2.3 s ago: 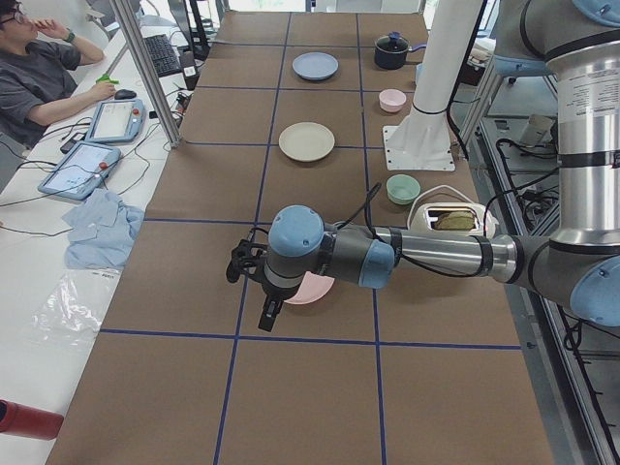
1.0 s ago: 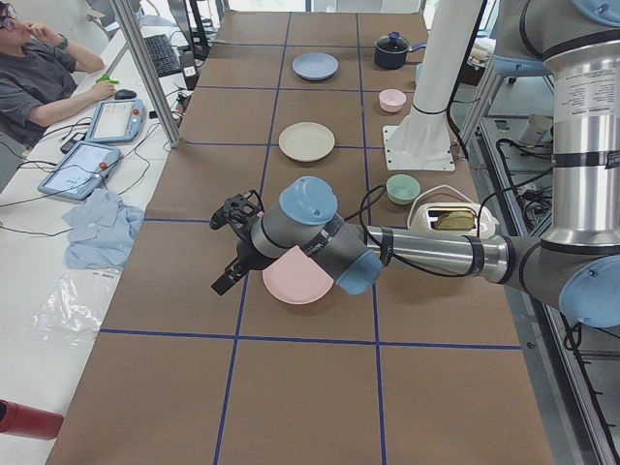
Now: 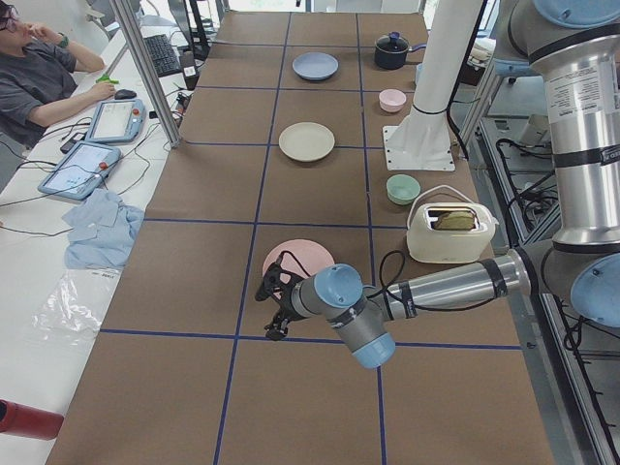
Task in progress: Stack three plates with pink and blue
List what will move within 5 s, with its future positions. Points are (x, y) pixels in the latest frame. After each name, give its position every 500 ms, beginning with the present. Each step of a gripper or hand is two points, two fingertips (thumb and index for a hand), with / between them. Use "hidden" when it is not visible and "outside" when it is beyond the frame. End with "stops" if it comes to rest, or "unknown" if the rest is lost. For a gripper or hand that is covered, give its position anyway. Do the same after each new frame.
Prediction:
pink plate: (298, 271) (298, 271) (298, 271) (298, 271) (300, 257) (301, 242) (302, 217) (301, 181) (300, 145) (305, 137) (307, 139)
left gripper: (272, 339)/(275, 331) (281, 329)/(283, 322) (290, 318)/(292, 312) (299, 307)/(300, 303) (297, 290)/(298, 285) (295, 273)/(296, 268) (295, 244)/(296, 240) (297, 205)/(298, 201) (300, 166)/(301, 162) (305, 156)/(305, 152) (305, 159)/(305, 153)
hand on the left: (30, 34)/(21, 24) (30, 33)/(20, 23) (29, 33)/(19, 22) (29, 32)/(18, 21) (28, 38)/(20, 27) (28, 44)/(21, 33) stops

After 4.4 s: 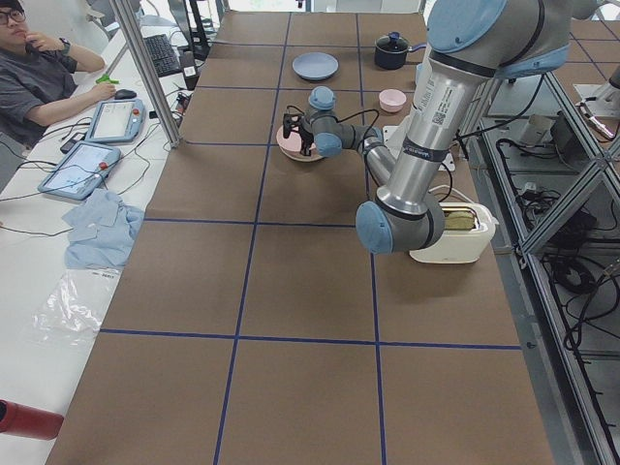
blue plate: (315, 66) (315, 66) (315, 66) (315, 66) (315, 66) (315, 66) (317, 66) (312, 66) (297, 66) (282, 67) (284, 81)
left gripper: (304, 156)/(305, 152) (307, 158)/(307, 152) (285, 174)/(284, 167) (260, 191)/(258, 183) (244, 206)/(241, 197) (240, 215)/(237, 206) (240, 215)/(237, 206) (238, 218)/(235, 209) (231, 225)/(228, 217) (224, 233)/(221, 225) (217, 250)/(215, 242)
right gripper: outside outside outside outside (318, 46)/(319, 41) (321, 52)/(321, 48) (319, 55)/(319, 52) (313, 57)/(314, 54) (299, 56)/(300, 53) (286, 55)/(287, 53) (289, 69)/(290, 66)

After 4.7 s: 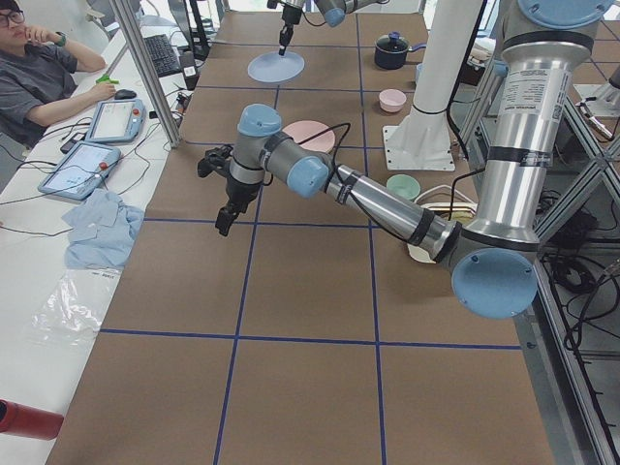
blue plate: (276, 67) (288, 90) (300, 114) (309, 133) stops
left gripper: (222, 235)/(219, 228) (214, 259)/(213, 251) (207, 282)/(206, 274) (202, 301)/(202, 292) (204, 305)/(204, 296) (215, 321)/(215, 311) (231, 328)/(231, 319) (248, 335)/(248, 326) (256, 341)/(256, 332) (261, 346)/(262, 338) (266, 352)/(267, 343)
right gripper: (281, 55)/(282, 52) (293, 77)/(294, 74) (305, 98)/(306, 95) (314, 115)/(315, 112) (305, 115)/(306, 110) (281, 82)/(281, 77) (291, 52)/(291, 48) (301, 23)/(301, 19) outside outside outside

